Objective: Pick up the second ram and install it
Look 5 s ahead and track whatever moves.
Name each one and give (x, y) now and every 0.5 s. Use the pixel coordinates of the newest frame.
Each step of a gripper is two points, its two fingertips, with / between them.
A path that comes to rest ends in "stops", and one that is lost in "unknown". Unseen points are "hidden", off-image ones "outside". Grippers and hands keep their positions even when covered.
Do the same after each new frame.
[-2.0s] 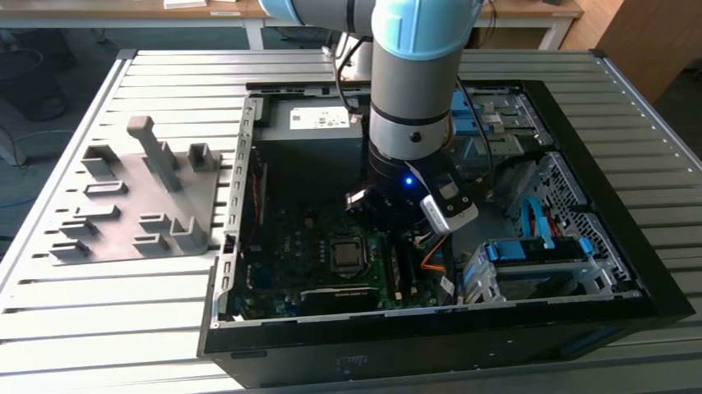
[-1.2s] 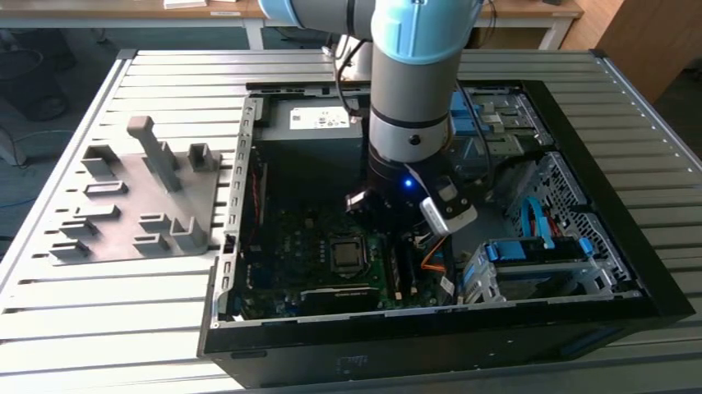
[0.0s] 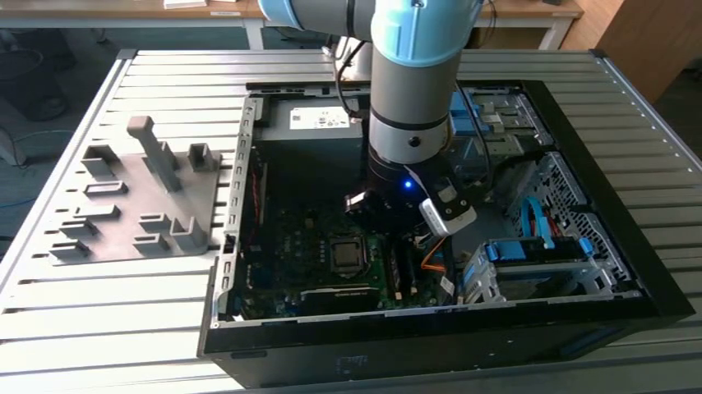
gripper: (395, 247)/(388, 248) (397, 242)/(389, 242) (398, 233)/(390, 233) (393, 227)/(393, 227) (393, 225)/(393, 225) (393, 225)/(393, 225) (393, 225)/(393, 225) (392, 222)/(392, 222) (389, 215)/(389, 215) stops

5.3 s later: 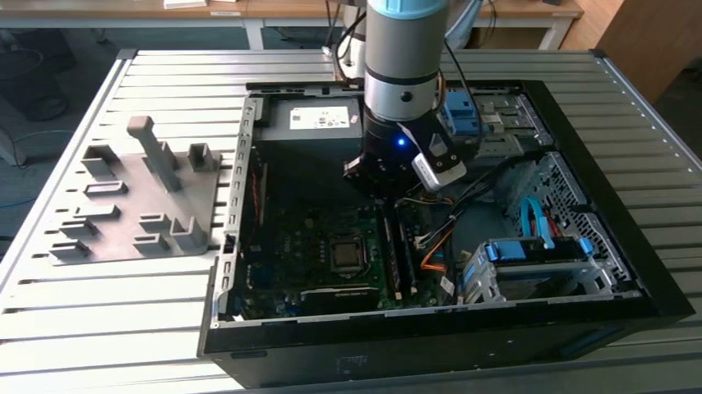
gripper: (387, 215)/(387, 215) (388, 209)/(388, 209) (390, 215)/(390, 215) (392, 229)/(392, 229) (393, 246)/(393, 246) (395, 260)/(394, 260) (395, 266)/(395, 266) (395, 270)/(395, 270) (396, 268)/(396, 268) (397, 260)/(397, 260) (395, 249)/(395, 249)

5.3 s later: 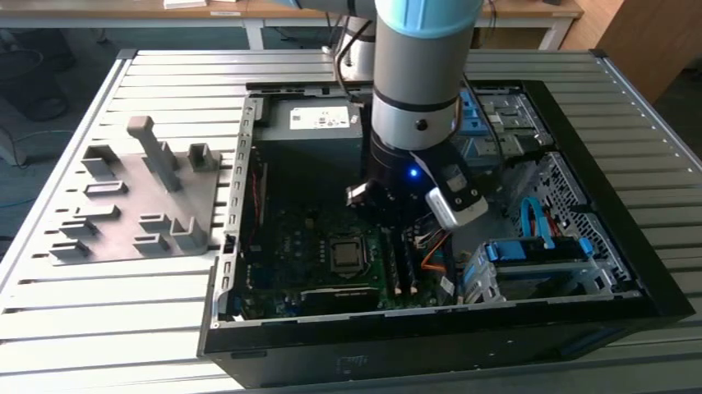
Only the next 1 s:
gripper: (394, 242)/(394, 242) (393, 235)/(393, 235) (395, 227)/(395, 227)

